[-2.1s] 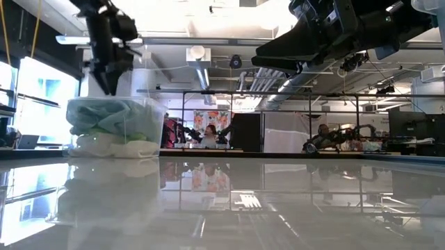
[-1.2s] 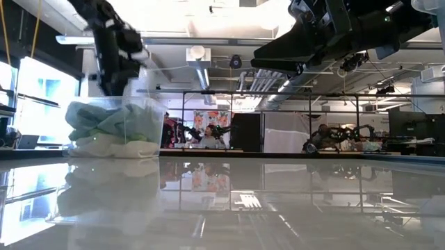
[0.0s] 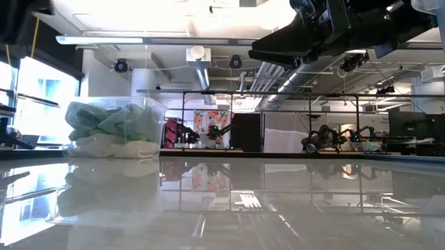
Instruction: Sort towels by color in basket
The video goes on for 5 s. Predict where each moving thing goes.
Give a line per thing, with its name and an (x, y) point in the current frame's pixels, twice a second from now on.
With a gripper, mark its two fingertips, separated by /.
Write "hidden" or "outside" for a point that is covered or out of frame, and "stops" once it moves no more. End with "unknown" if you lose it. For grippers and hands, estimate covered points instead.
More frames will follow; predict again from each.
orange towel: hidden hidden hidden (103, 132) (139, 75) (138, 62) (123, 90) (122, 101) (121, 101) (128, 100) (129, 105)
robot's left gripper: (15, 42)/(6, 34) outside outside (88, 144)/(87, 144) (176, 24)/(176, 25) (130, 22)/(130, 22) (129, 84)/(129, 84) (124, 105)/(124, 105) (114, 101)/(119, 103) (116, 70)/(122, 70) (143, 89)/(145, 89)
robot's right gripper: (252, 47)/(249, 54) (252, 44)/(249, 51) (253, 44)/(249, 51) (253, 43)/(249, 51) (251, 47)/(249, 56) (251, 48)/(249, 57) (252, 54)/(251, 62) stops

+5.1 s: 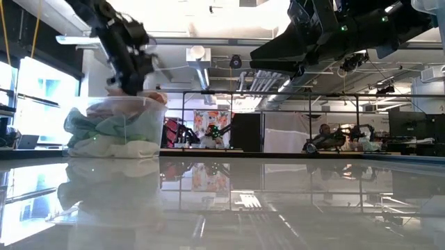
orange towel: (129, 106) (125, 115) (126, 112) stops
robot's left gripper: (140, 102)/(142, 101) (130, 134)/(130, 134) (131, 104)/(136, 104) (152, 39)/(153, 35) (139, 24)/(139, 23) (122, 39)/(122, 39) (121, 43)/(121, 43) (121, 58)/(121, 58) (116, 63)/(116, 63) (115, 61)/(115, 61) (118, 68)/(118, 68)
robot's right gripper: (251, 56)/(250, 64) (251, 57)/(250, 64) (251, 57)/(250, 65) (289, 23)/(284, 36) (324, 36)/(314, 48) (344, 16)/(331, 29) (356, 22)/(344, 35) (354, 51)/(346, 61) (355, 61)/(348, 70) (355, 68)/(349, 77) (351, 75)/(347, 81)

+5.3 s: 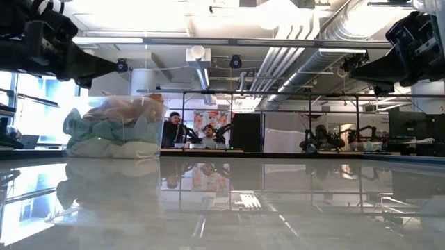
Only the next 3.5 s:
robot's right gripper: (349, 75)/(348, 76) (361, 66)/(360, 66) (359, 75)/(359, 76) stops

